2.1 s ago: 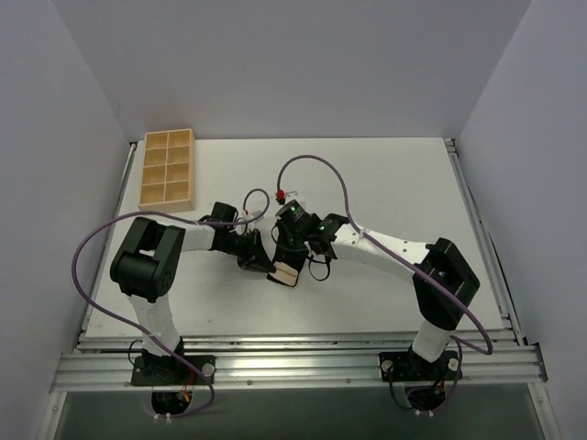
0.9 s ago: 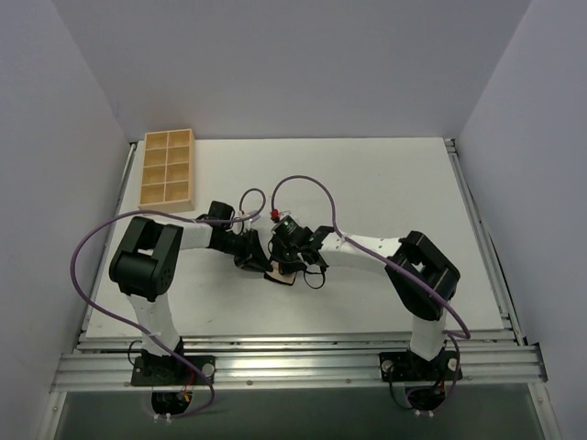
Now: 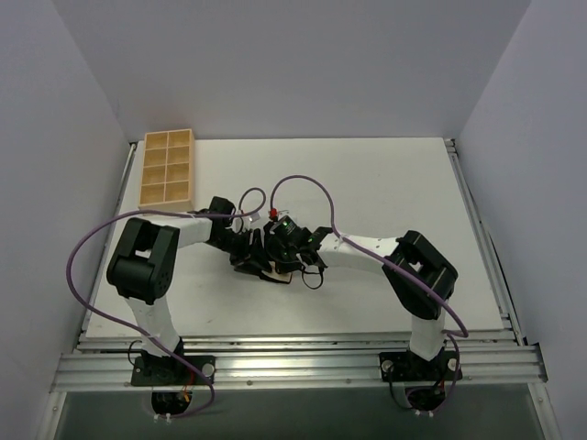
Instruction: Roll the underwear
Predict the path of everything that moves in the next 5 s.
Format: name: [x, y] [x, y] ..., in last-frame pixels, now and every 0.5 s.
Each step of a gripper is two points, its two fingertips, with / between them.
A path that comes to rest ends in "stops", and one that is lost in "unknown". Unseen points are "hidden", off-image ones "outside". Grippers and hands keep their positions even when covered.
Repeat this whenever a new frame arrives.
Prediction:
black underwear with beige waistband: [283, 255] [283, 255] [283, 255] [283, 255] [282, 255] [280, 254] [278, 255] [278, 256] [278, 257] [278, 258] [277, 268]
robot's left gripper: [261, 275]/[271, 270] [255, 274]/[266, 270] [256, 275]/[268, 271] [268, 277]/[272, 275] [271, 276]/[272, 275] [269, 275]/[269, 274] [268, 276]/[269, 275] [269, 279]/[269, 278] [267, 278]/[270, 276] [258, 262]/[265, 257] [245, 256]/[251, 251]
robot's right gripper: [278, 270]/[279, 270] [277, 270]/[279, 269] [277, 270]/[279, 269] [276, 271]/[278, 270] [275, 275]/[284, 271] [280, 285]/[289, 273] [283, 285]/[288, 271] [281, 280]/[284, 268] [280, 276]/[280, 273] [279, 285]/[281, 282] [274, 295]/[276, 292]

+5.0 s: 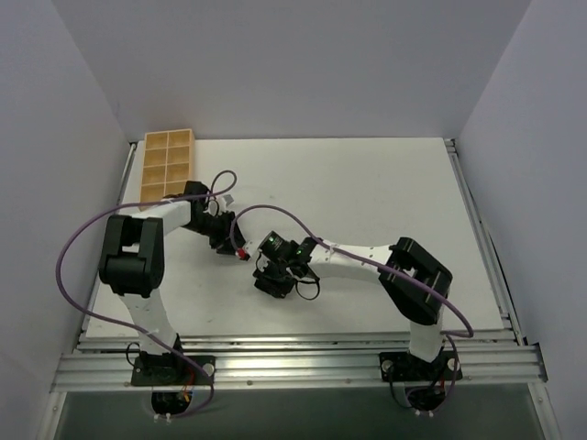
black underwear with beige waistband: [277, 269] [273, 271] [275, 271] [275, 271] [275, 271] [275, 271] [275, 271] [276, 269] [280, 270] [288, 272] [290, 276]
robot's left gripper: [244, 255]/[251, 250] [241, 244]/[247, 241] [244, 220]/[248, 221] [248, 236]/[252, 240] [263, 257]/[265, 265] [266, 263]/[267, 273] [266, 269]/[266, 278] [269, 273]/[269, 274] [273, 275]/[273, 276] [283, 278]/[283, 278] [286, 276]/[286, 277]
robot's right gripper: [274, 294]/[276, 292] [267, 291]/[269, 290] [271, 288]/[272, 287] [271, 288]/[272, 287] [271, 288]/[272, 288] [272, 287]/[273, 287] [273, 287]/[274, 287] [273, 286]/[275, 287] [277, 286]/[282, 286] [283, 288]/[292, 289] [283, 286]/[291, 287]

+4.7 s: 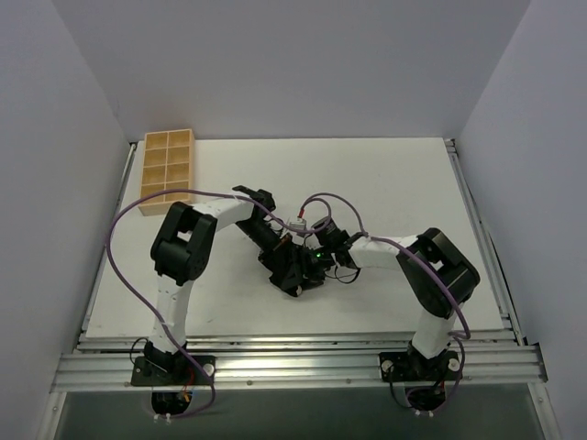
black underwear with beige waistband: [291, 273] [290, 279] [290, 282] [290, 282] [288, 281] [286, 278] [286, 278] [283, 278] stops
robot's left gripper: [285, 278]/[285, 278] [285, 281]/[285, 282] [285, 285]/[285, 285] [286, 285]/[285, 286] [282, 284]/[282, 285] [279, 281]/[279, 282] [262, 266]/[263, 268] [257, 237]/[261, 241] [244, 210]/[254, 216] [264, 260]/[273, 266] [266, 272]/[276, 278]
robot's right gripper: [284, 287]/[293, 289] [281, 291]/[288, 292] [280, 295]/[287, 297] [281, 296]/[287, 297] [278, 295]/[286, 295] [280, 294]/[281, 294] [280, 298]/[282, 298] [277, 298]/[279, 298] stops

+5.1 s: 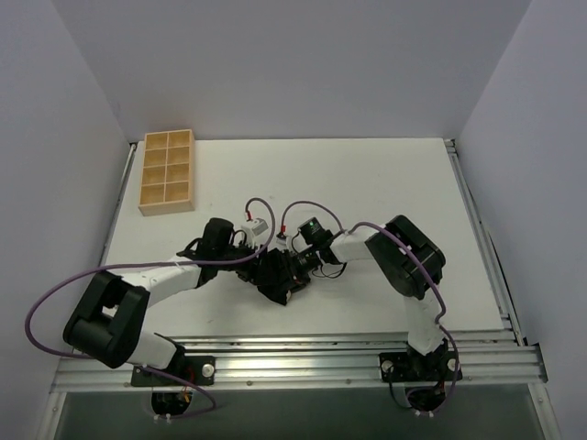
black underwear with beige waistband: [279, 278] [279, 278] [278, 276] [277, 275] [278, 275] [281, 275] [287, 275] [292, 277] [294, 279] [298, 280] [300, 281]
robot's left gripper: [269, 274]/[279, 280] [275, 282]/[277, 282] [271, 278]/[272, 278] [271, 278]/[272, 278] [272, 278]/[273, 278] [276, 278]/[277, 278] [281, 278]/[282, 278] [288, 280]/[289, 280] [294, 283]/[294, 283] [298, 285]/[298, 285] [300, 285]/[300, 285]
robot's right gripper: [274, 298]/[276, 298] [276, 300]/[277, 300] [277, 294]/[282, 294] [282, 286]/[288, 286] [289, 279]/[291, 279] [293, 285]/[294, 285] [303, 278]/[312, 277] [296, 272]/[307, 264] [291, 284]/[301, 270] [300, 287]/[308, 270] [299, 296]/[304, 280]

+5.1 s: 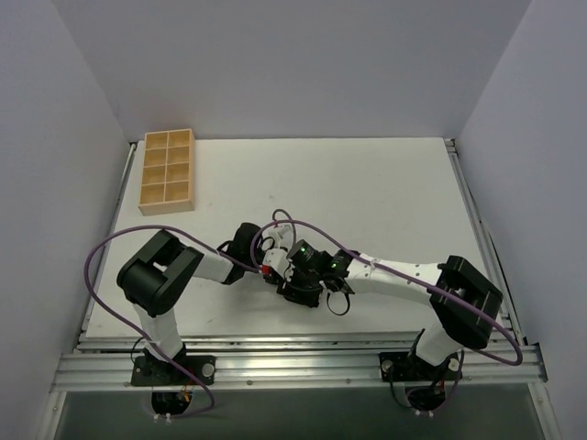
black underwear with beige waistband: [300, 281] [300, 281] [304, 281] [304, 281] [305, 281] [305, 281] [305, 280] [303, 276] [297, 271] [291, 269] [289, 272]
robot's left gripper: [300, 285]/[300, 285] [301, 285]/[301, 285] [301, 284]/[301, 285] [301, 284]/[301, 284] [301, 284]/[302, 285] [302, 284]/[302, 285] [302, 284]/[303, 284] [290, 265]/[296, 264] [256, 238]/[264, 236] [239, 212]/[247, 214] [257, 231]/[261, 238]
robot's right gripper: [299, 297]/[304, 280] [299, 294]/[304, 279] [321, 270]/[329, 257] [322, 286]/[326, 269] [314, 305]/[316, 288] [313, 302]/[315, 284] [311, 295]/[312, 290] [307, 291]/[308, 287] [300, 284]/[301, 280] [290, 280]/[291, 277] [286, 286]/[287, 285]

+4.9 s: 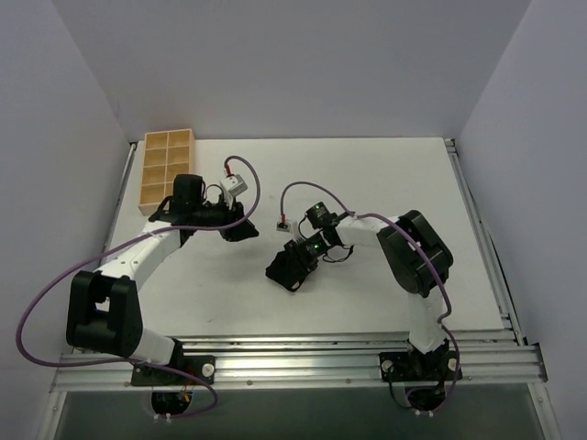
robot's left gripper: [255, 227]/[259, 233] [272, 256]/[272, 265] [281, 267]/[280, 276] [280, 267]/[279, 277] [281, 269]/[281, 272] [284, 268]/[283, 271] stops
robot's right gripper: [286, 285]/[287, 284] [287, 287]/[288, 287] [288, 286]/[289, 286] [288, 286]/[289, 286] [289, 284]/[291, 283] [292, 280]/[297, 279] [294, 280]/[299, 279] [296, 280]/[303, 279] [299, 277]/[305, 278] [305, 269]/[312, 269] [329, 252]/[339, 253]

